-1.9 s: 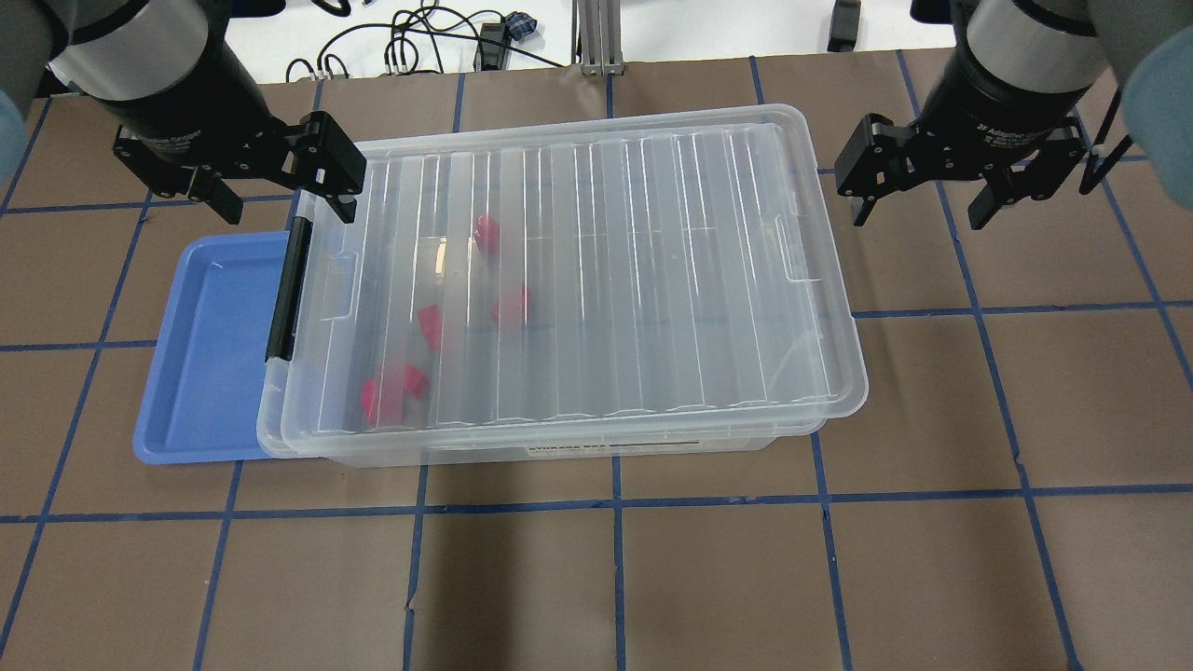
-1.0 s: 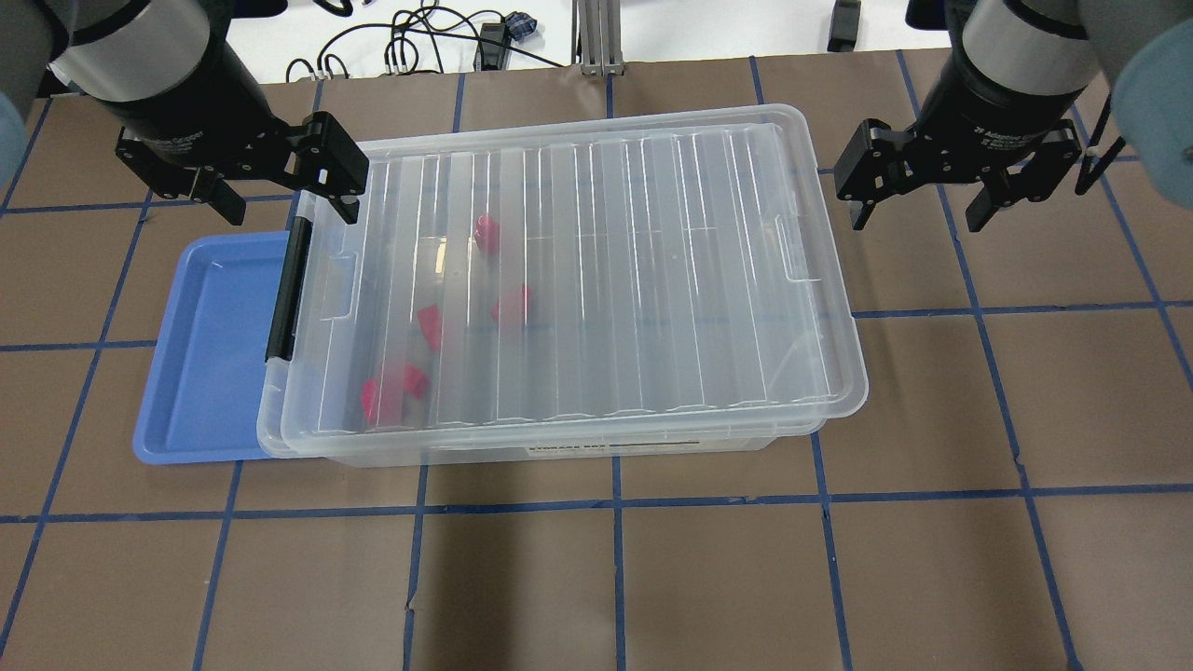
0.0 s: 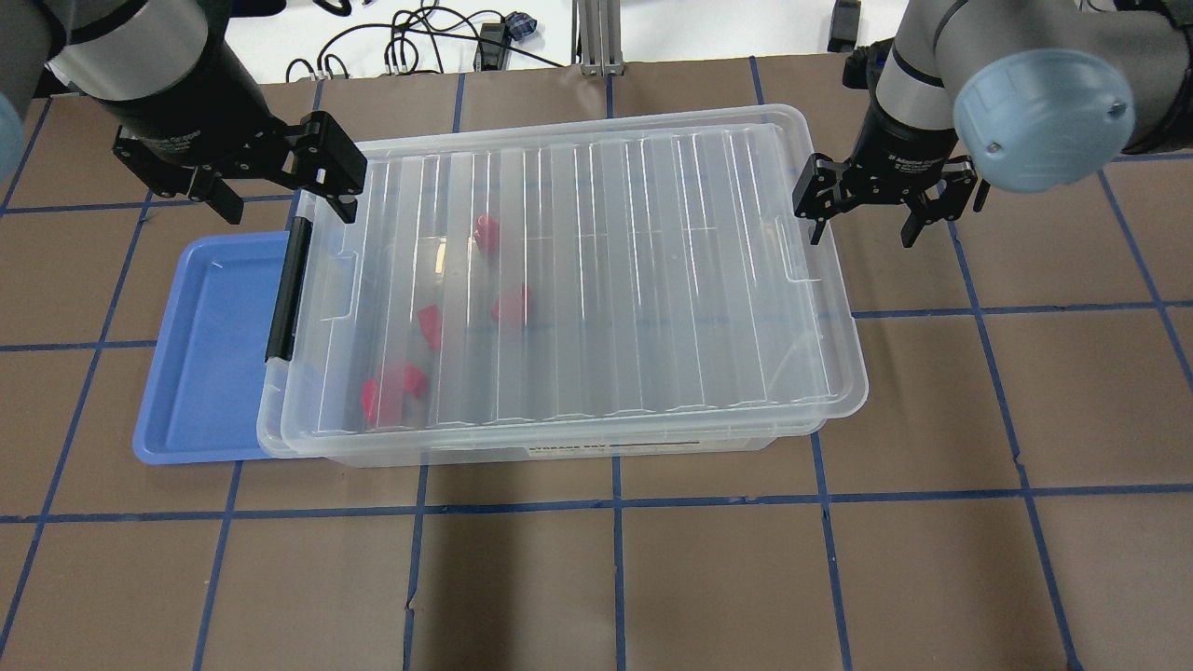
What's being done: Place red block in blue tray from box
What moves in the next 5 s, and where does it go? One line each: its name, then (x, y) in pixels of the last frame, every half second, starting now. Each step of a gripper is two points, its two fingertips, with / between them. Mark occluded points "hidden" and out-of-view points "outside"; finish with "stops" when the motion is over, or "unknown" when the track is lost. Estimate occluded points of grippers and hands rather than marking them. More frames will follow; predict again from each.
clear plastic lid: (570, 278) (570, 278) (571, 278) (584, 277) (627, 274) (682, 272) (730, 270) (746, 270) (763, 270) stops
robot's left gripper: (245, 215)/(349, 213) (248, 220)/(352, 218) (249, 229)/(352, 225) (262, 231)/(364, 226) (270, 239)/(370, 235) (284, 247)/(382, 243) (338, 254)/(423, 242) (363, 269)/(441, 257) (390, 289)/(462, 274) (400, 307)/(468, 294) (407, 334)/(472, 321)
robot's right gripper: (817, 238)/(902, 241) (812, 247)/(893, 249) (813, 255)/(894, 256) (827, 258)/(908, 256) (874, 254)/(957, 248) (939, 249)/(1023, 237) (990, 246)/(1075, 228) (1020, 246)/(1104, 226) (1028, 245)/(1113, 226) (1029, 241)/(1115, 222) (1053, 199)/(1149, 179)

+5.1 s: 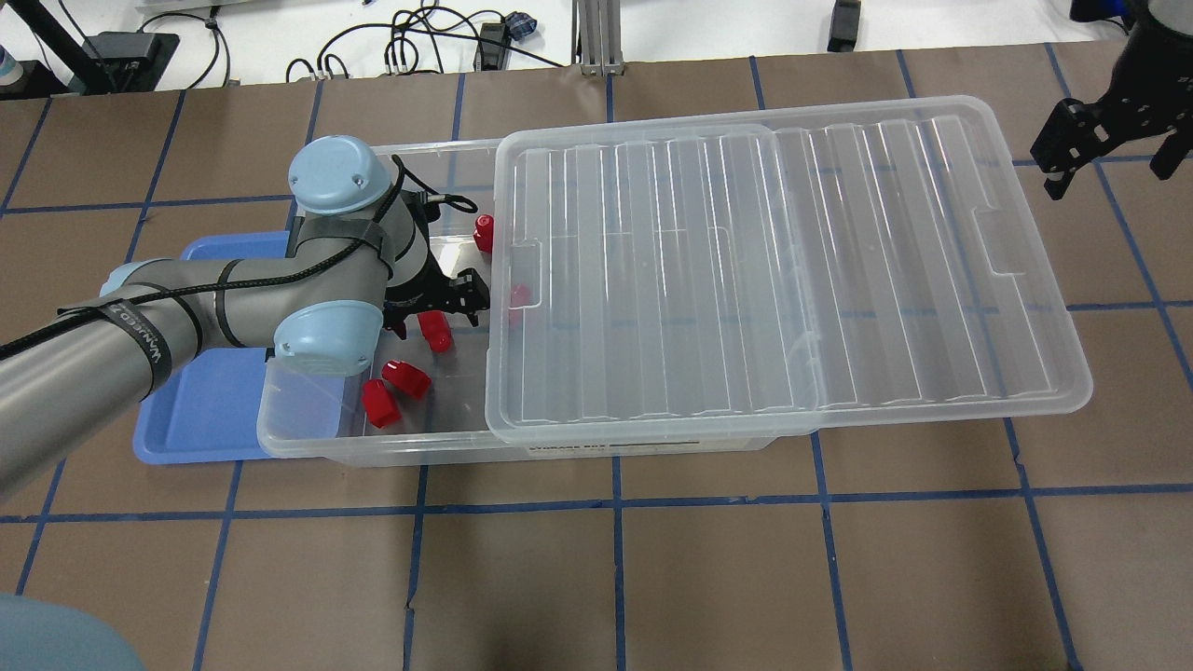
red block: (432, 328) (432, 328) (431, 329) (421, 310) (403, 269) (357, 250) (290, 246) (205, 279) (198, 306) (214, 330) (233, 346)
robot's left gripper: (408, 332)/(473, 320) (408, 329)/(470, 317) (409, 336)/(462, 325) (424, 323)/(447, 318) (407, 276)/(434, 270) (366, 254)/(397, 249) (288, 250)/(321, 249) (198, 280)/(227, 282) (195, 313)/(219, 315) (216, 332)/(238, 333) (174, 309)/(233, 312)
robot's right gripper: (1056, 191)/(1154, 173) (1057, 186)/(1159, 170) (1067, 175)/(1172, 158) (1067, 173)/(1172, 157) (1064, 173)/(1170, 160) (1058, 179)/(1162, 166) (1053, 182)/(1156, 170) (1051, 185)/(1150, 174) (1066, 191)/(1165, 181) (1095, 204)/(1191, 200) (1081, 217)/(1174, 213)

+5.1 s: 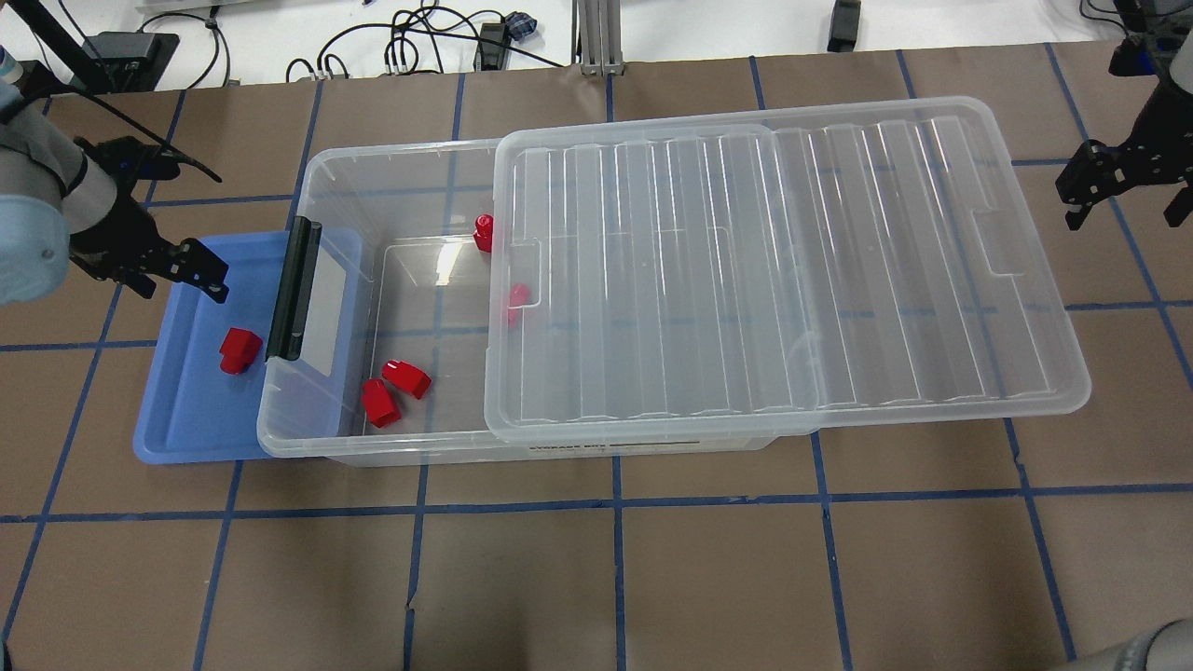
clear plastic lid: (768, 270) (768, 270) (755, 270) (714, 271) (654, 274) (623, 276) (592, 277) (580, 278) stops
robot's left gripper: (158, 295)/(225, 298) (155, 262)/(237, 260) (216, 245)/(312, 245) (250, 242)/(348, 242) (254, 225)/(352, 225) (254, 220)/(352, 223) (262, 229)/(358, 231) (246, 193)/(346, 195) (252, 207)/(351, 208) (246, 211)/(346, 214) (236, 210)/(337, 214)
robot's right gripper: (1076, 222)/(1168, 219) (1059, 236)/(1149, 234) (1031, 236)/(1119, 232) (990, 242)/(1074, 240) (921, 241)/(1005, 241) (866, 243)/(948, 242) (849, 244)/(931, 240) (850, 235)/(932, 231) (868, 165)/(958, 161) (871, 167)/(972, 173) (857, 178)/(960, 187)

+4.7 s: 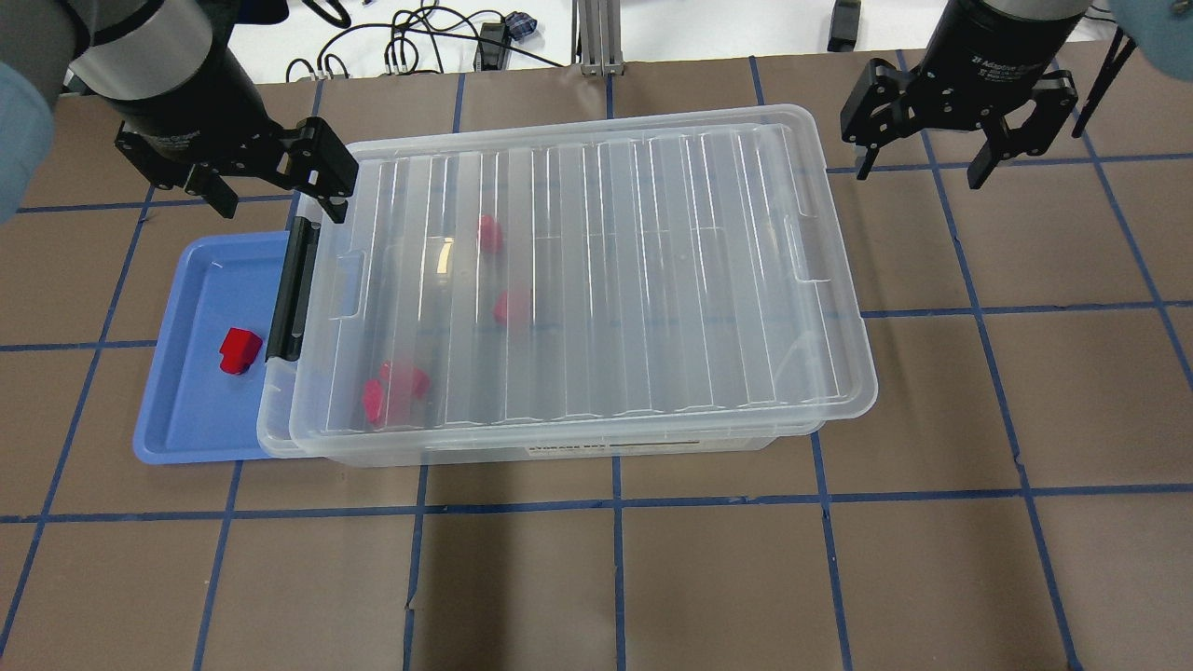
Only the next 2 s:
robot's right gripper: (864, 173)/(967, 181) (856, 179)/(959, 189) (856, 182)/(960, 191) (856, 197)/(958, 206) (858, 197)/(960, 205)

